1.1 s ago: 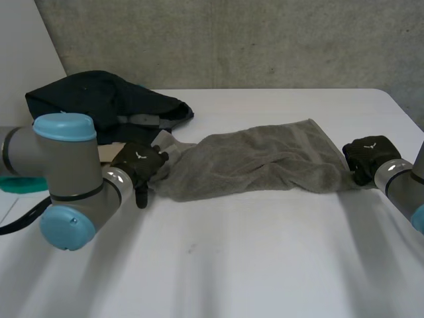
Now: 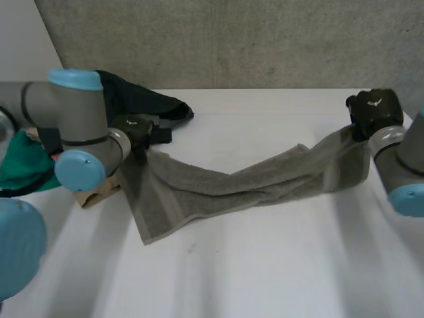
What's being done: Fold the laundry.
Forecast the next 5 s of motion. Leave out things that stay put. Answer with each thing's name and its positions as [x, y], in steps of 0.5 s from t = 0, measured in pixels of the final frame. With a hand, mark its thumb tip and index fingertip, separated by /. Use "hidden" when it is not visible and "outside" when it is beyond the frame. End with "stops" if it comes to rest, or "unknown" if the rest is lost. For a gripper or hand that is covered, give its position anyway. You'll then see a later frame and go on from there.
gray towel: [235, 186] [232, 187] [232, 187] [234, 188] [235, 190] [239, 189] [244, 187] [237, 155] [232, 156] [227, 164] [237, 176]
left black-gloved robot hand: [141, 161]/[149, 142] [150, 189]/[166, 154] [174, 224]/[194, 192] [168, 201]/[185, 181] [127, 173]/[146, 156] [154, 189]/[169, 172] [180, 206]/[192, 187] [144, 121]/[156, 105] [137, 142]/[148, 124] [136, 189]/[147, 168] [123, 209]/[140, 187]
right black-gloved robot hand: [358, 138]/[352, 123] [346, 151]/[341, 133] [345, 154]/[339, 136] [351, 160]/[342, 141] [366, 170]/[349, 150] [360, 170]/[345, 151] [353, 171]/[342, 152] [352, 120]/[344, 101] [347, 142]/[337, 123] [341, 183]/[328, 163] [360, 201]/[344, 183]

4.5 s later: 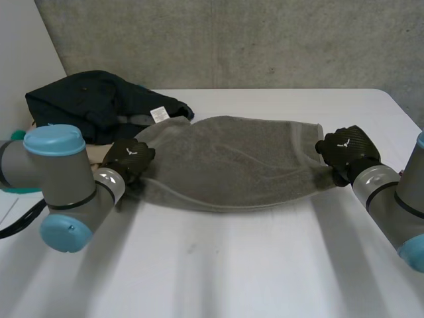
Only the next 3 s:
gray towel: [227, 164] [237, 176] [247, 187] [255, 160] [259, 53] [251, 157] [262, 203]
left black-gloved robot hand: [136, 189]/[147, 168] [123, 209]/[140, 187] [109, 229]/[133, 205] [115, 223]/[133, 193] outside [119, 184]/[138, 160] [97, 246]/[130, 219]
right black-gloved robot hand: [341, 183]/[328, 163] [360, 201]/[344, 183] [380, 220]/[360, 202] [389, 217]/[369, 199] outside [389, 183]/[375, 165] [419, 227]/[397, 211]

